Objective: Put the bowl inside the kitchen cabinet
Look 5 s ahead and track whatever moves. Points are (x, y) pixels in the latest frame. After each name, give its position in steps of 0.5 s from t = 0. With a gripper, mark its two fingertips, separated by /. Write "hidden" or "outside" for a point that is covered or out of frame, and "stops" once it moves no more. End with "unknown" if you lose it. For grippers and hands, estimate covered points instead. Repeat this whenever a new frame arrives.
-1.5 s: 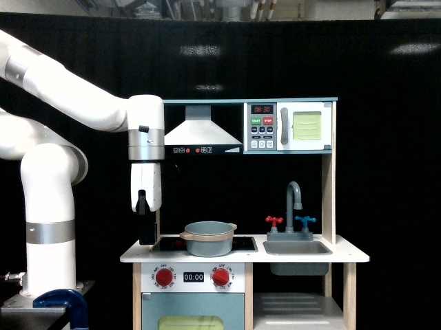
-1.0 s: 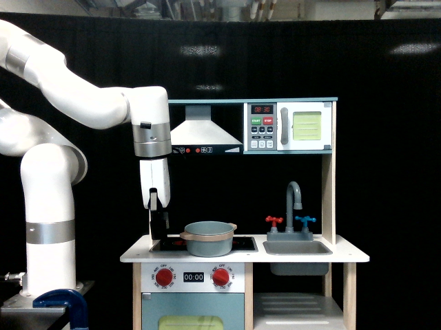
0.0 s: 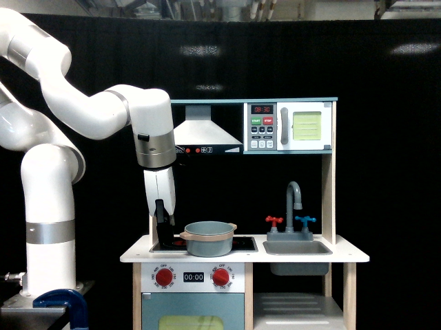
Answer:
gripper: (167, 218)/(166, 241) (173, 216)/(166, 242) (175, 214)/(169, 243) (176, 214)/(173, 244) (178, 215)/(177, 245) (182, 214)/(181, 243) (190, 216)/(190, 245) (196, 217)/(196, 245) (199, 221)/(199, 249) (201, 236)/(201, 243) (198, 239)/(198, 239)

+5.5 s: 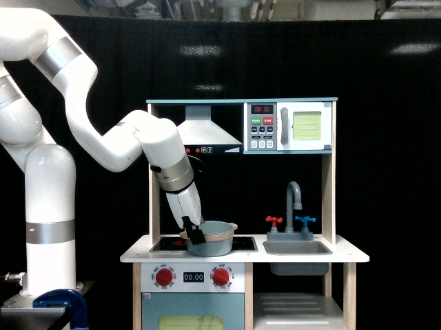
grey-blue toy pot with tan handles: (209, 239) (209, 239) (209, 239) (201, 234) (216, 237) (230, 256) (252, 283) (274, 294) (296, 305) stops
gripper: (198, 222)/(198, 243) (203, 221)/(204, 248) (204, 237)/(204, 244) (202, 241)/(202, 241) (217, 249)/(217, 249) (233, 267)/(233, 267) (254, 296)/(254, 296) (282, 317)/(282, 317) (300, 319)/(300, 319) stops

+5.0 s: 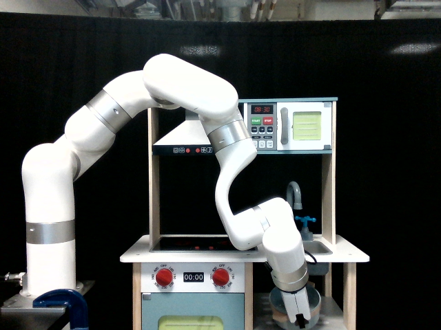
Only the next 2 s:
gripper: (301, 321)/(301, 321) (296, 305)/(301, 329) (294, 295)/(301, 327) (294, 291)/(301, 323) (293, 281)/(300, 314)

